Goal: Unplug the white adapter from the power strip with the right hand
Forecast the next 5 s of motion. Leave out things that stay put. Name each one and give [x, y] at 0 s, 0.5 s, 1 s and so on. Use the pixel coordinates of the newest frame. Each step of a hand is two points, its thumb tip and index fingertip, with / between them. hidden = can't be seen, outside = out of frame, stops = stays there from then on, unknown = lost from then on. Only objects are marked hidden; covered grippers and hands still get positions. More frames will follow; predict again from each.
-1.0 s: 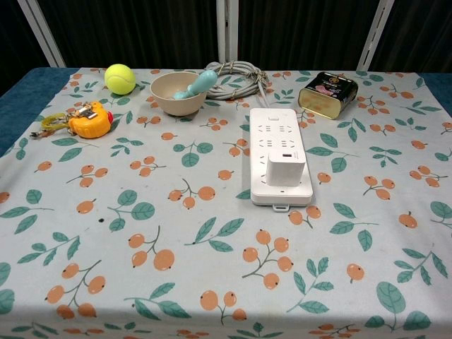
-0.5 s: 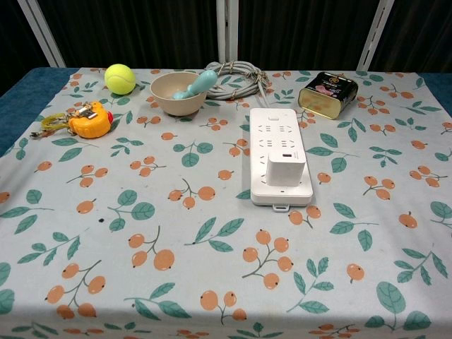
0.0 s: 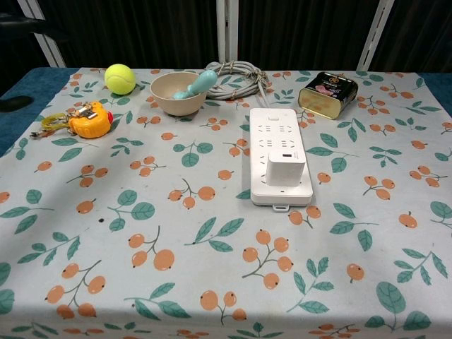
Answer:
white adapter: [285, 167] [285, 167] [285, 167] [285, 167] [285, 167] [285, 167] [285, 167] [285, 167] [286, 164] [289, 159] [289, 154]
left robot hand: [32, 100]/[68, 39] [208, 108]/[249, 78] [250, 123]/[283, 104] [255, 136]/[287, 117] [256, 138]/[289, 122] [256, 138]/[290, 120] [258, 138]/[290, 119] [258, 138]/[290, 119] [257, 138]/[289, 120] [257, 135]/[288, 122] [256, 133]/[286, 122]
right robot hand: outside [398, 157]/[331, 85] [350, 165]/[289, 103] [326, 170]/[271, 115] [313, 177]/[267, 134] [302, 179]/[263, 145] [293, 176]/[266, 156] [288, 177]/[263, 160] [290, 175]/[264, 156] [294, 171]/[267, 151] [294, 165]/[268, 144]

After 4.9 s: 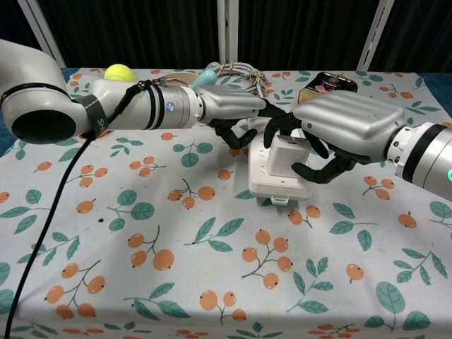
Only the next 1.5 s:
white adapter: [288, 156] [294, 146] [351, 135] [371, 172]
left robot hand: [256, 131]/[287, 122] [255, 140]/[282, 121] [249, 123]/[282, 105] [200, 75]/[234, 32]
right robot hand: [293, 167]/[267, 146] [299, 157]/[273, 136] [357, 145]/[328, 124] [394, 177]/[343, 112]

